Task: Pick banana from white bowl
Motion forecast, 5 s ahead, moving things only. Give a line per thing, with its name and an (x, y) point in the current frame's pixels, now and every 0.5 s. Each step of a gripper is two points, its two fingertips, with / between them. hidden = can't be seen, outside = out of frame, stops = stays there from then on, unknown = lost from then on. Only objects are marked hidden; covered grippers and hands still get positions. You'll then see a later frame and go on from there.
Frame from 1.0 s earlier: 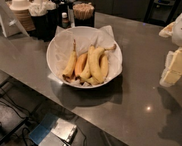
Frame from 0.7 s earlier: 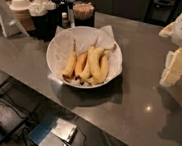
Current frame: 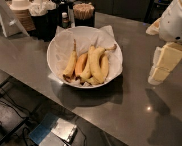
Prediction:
robot gripper: (153, 82)/(147, 32) (129, 79)/(126, 33) (115, 77)/(119, 35) (108, 75)/(118, 36) (105, 74)/(119, 38) (91, 67)/(116, 44) (82, 63)/(116, 50) (76, 63)/(115, 54) (73, 66)/(113, 58) (69, 70)/(110, 62) (68, 72)/(108, 65)

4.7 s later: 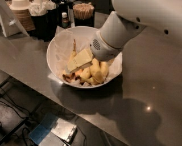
curved yellow banana: (97, 63) (97, 63) (97, 63) (96, 63) (93, 65) (89, 65) (89, 65) (97, 58) (111, 51) (125, 47) (137, 46)
robot gripper: (68, 71)/(109, 64) (68, 72)/(108, 65) (68, 73)/(107, 67) (74, 75)/(104, 69) (80, 75)/(98, 71) (82, 74)/(93, 72) (82, 74)/(93, 72) (92, 65)/(102, 62) (110, 50)/(118, 48) (128, 39)/(135, 38) (148, 35)/(154, 34)

